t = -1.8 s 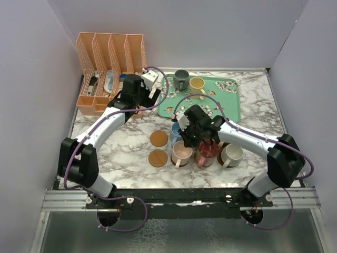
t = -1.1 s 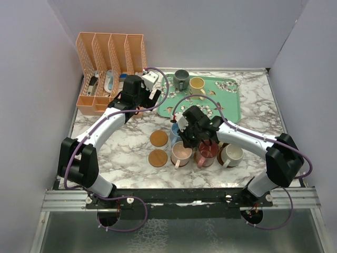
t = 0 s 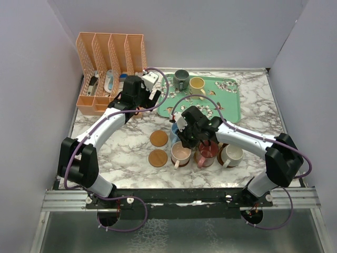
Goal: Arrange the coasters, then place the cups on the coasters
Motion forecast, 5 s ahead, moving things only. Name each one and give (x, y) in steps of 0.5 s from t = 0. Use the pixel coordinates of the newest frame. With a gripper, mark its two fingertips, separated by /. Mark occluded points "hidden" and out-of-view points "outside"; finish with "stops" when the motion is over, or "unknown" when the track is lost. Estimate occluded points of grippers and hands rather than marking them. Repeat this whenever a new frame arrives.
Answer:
robot's left gripper: (138, 91)/(154, 101) (137, 92)/(153, 101) (160, 110)/(171, 124) (175, 136)/(180, 150) (173, 143)/(176, 151) (174, 141)/(177, 148) (175, 143)/(177, 149) (175, 145)/(177, 148) (177, 144)/(178, 146) (177, 144)/(178, 146) (177, 140)/(180, 148)
robot's right gripper: (183, 146)/(185, 144) (180, 137)/(183, 133) (192, 114)/(197, 110) (223, 96)/(233, 92) (226, 98)/(235, 95) (226, 98)/(235, 95) (225, 98)/(235, 95) (225, 99)/(234, 96) (225, 99)/(234, 96) (225, 99)/(234, 96) (223, 101)/(231, 97)

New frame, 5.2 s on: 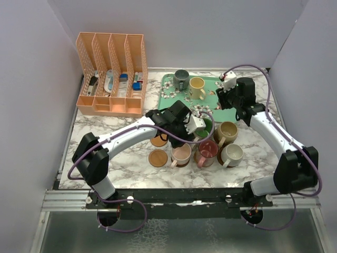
robot's left gripper: (179, 137)/(182, 146) (172, 123)/(178, 134) (153, 102)/(163, 112) (151, 95)/(162, 103) (156, 87)/(167, 92) (158, 86)/(169, 91) (158, 88)/(169, 93) (158, 91)/(169, 96) stops
robot's right gripper: (219, 100)/(228, 95) (208, 91)/(215, 86) (201, 81)/(208, 77) (200, 84)/(206, 81) (200, 86)/(205, 84) (199, 88)/(203, 86) (196, 90)/(201, 89) (197, 87)/(203, 86) (200, 83)/(207, 81) (199, 85)/(206, 83) (200, 92)/(207, 90)

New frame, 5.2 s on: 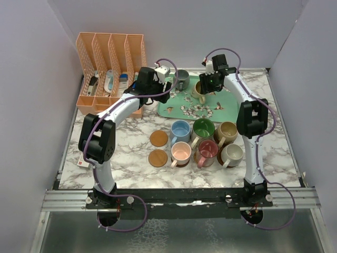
yellow mug: (199, 91) (199, 93) (203, 104) (205, 106) (205, 106) (205, 106) (205, 106) (203, 107) (204, 107) (210, 107) (212, 108)
robot's right gripper: (201, 94)/(207, 92) (204, 95)/(206, 94) (207, 105)/(210, 104) (209, 102)/(214, 101) (209, 97)/(214, 93) (205, 97)/(210, 91) (203, 99)/(206, 93) (199, 102)/(200, 99) (205, 100)/(206, 99) (214, 104)/(217, 101) (212, 98)/(214, 94)

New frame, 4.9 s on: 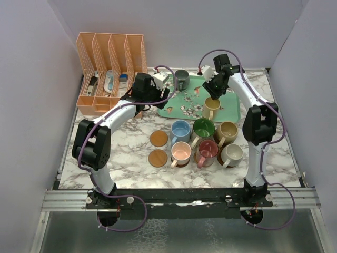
yellow mug: (211, 108) (212, 106) (211, 106) (213, 107) (216, 109) (214, 108) (210, 101) (194, 100) (168, 122) (160, 146) (158, 152)
robot's left gripper: (157, 95)/(167, 101) (157, 95)/(167, 101) (157, 95)/(167, 102) (157, 96)/(167, 102) (157, 96)/(167, 102) (157, 96)/(167, 102) (152, 91)/(164, 98) (132, 81)/(148, 87) (112, 79)/(130, 81) (96, 76)/(116, 76) (97, 78)/(116, 79)
robot's right gripper: (212, 99)/(216, 95) (209, 98)/(211, 94) (212, 97)/(213, 96) (219, 104)/(222, 102) (218, 101)/(221, 98) (218, 102)/(219, 101) (216, 93)/(217, 93) (201, 89)/(202, 88) (167, 115)/(167, 114) (161, 137)/(161, 136) (159, 143)/(159, 142)

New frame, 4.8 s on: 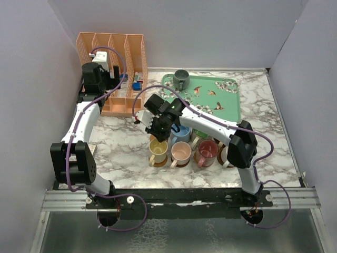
robot's left gripper: (97, 78)/(116, 78) (97, 79)/(117, 79) (98, 79)/(117, 79) (98, 79)/(117, 79) (98, 79)/(117, 79) (99, 80)/(118, 81) (103, 80)/(122, 82) (132, 79)/(148, 85) (164, 79)/(177, 87) (176, 82)/(186, 89) (177, 85)/(183, 88)
robot's right gripper: (159, 141)/(159, 140) (158, 144)/(159, 143) (158, 144)/(159, 143) (158, 145)/(159, 145) (158, 146)/(159, 144) (155, 146)/(159, 134) (161, 121)/(168, 109) (206, 96)/(217, 89) (228, 105)/(239, 101) (227, 106)/(237, 102) (224, 108)/(234, 104)

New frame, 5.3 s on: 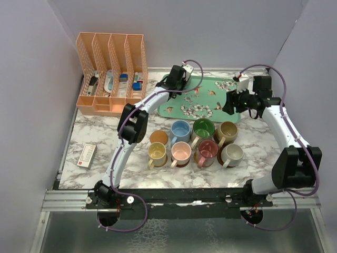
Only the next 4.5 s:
dark gray mug: (182, 82) (180, 88) (178, 90) (176, 92) (175, 93) (174, 94) (171, 96) (166, 107) (160, 125) (159, 131)
robot's left gripper: (176, 87)/(180, 89) (170, 97)/(172, 99) (165, 100)/(170, 103) (165, 95)/(172, 99) (166, 98)/(171, 101) (167, 98)/(169, 99) (163, 101)/(165, 103) (155, 113)/(157, 115) (149, 131)/(152, 133) (149, 137)/(151, 139)

